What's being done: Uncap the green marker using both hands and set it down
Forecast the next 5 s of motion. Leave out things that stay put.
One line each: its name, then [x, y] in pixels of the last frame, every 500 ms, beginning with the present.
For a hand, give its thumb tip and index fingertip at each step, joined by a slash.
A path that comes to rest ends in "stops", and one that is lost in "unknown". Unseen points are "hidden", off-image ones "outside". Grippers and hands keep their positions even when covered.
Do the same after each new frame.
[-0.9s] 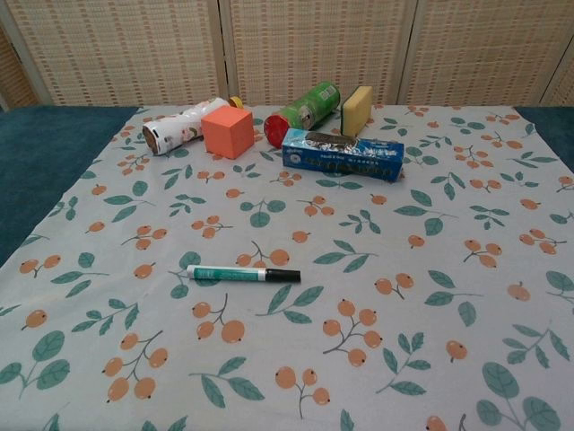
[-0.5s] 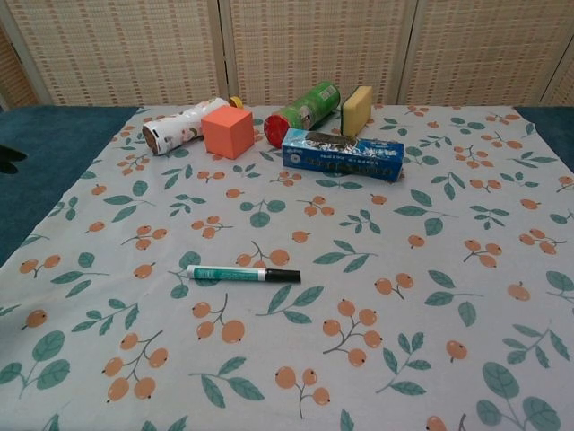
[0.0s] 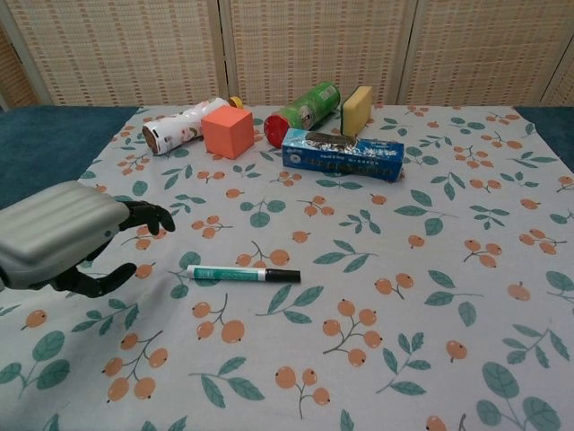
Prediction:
green marker: [238, 274] [238, 274] [238, 274] [238, 274] [237, 275] [246, 274] [280, 267] [302, 260] [304, 255] stops
black marker cap: [283, 276] [283, 276] [283, 276] [283, 276] [283, 276] [294, 273] [334, 268] [358, 261] [360, 257] stops
left robot hand: [134, 267]/[172, 229] [181, 284]/[221, 243] [197, 280]/[222, 259] [203, 282]/[223, 264] [203, 281]/[216, 267] [209, 282]/[225, 266] [241, 275]/[258, 258] [263, 269]/[280, 251] [264, 265]/[282, 247] stops
right robot hand: outside outside outside outside outside outside [446, 279]/[416, 215] [407, 274]/[388, 230] [376, 268]/[366, 243] [368, 268]/[361, 250] [364, 265]/[359, 248]

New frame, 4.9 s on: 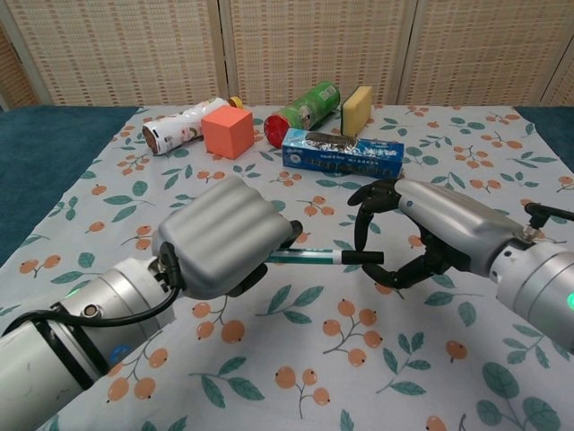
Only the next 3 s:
green marker: [306, 257] [305, 251] [300, 244] [268, 243] [245, 257] [242, 263] [242, 264]
black marker cap: [362, 258] [362, 252] [374, 235] [419, 233] [447, 261] [446, 265] [444, 265]
left robot hand: [265, 267]/[283, 248] [265, 262]/[282, 243] [264, 256]/[280, 236] [233, 254]/[248, 236] [213, 268]/[230, 250] [208, 276]/[252, 231] [194, 234]/[245, 161]
right robot hand: [364, 266]/[360, 249] [363, 260]/[359, 243] [378, 242]/[373, 228] [422, 239]/[418, 226] [451, 266]/[446, 254] [470, 262]/[451, 213] outside

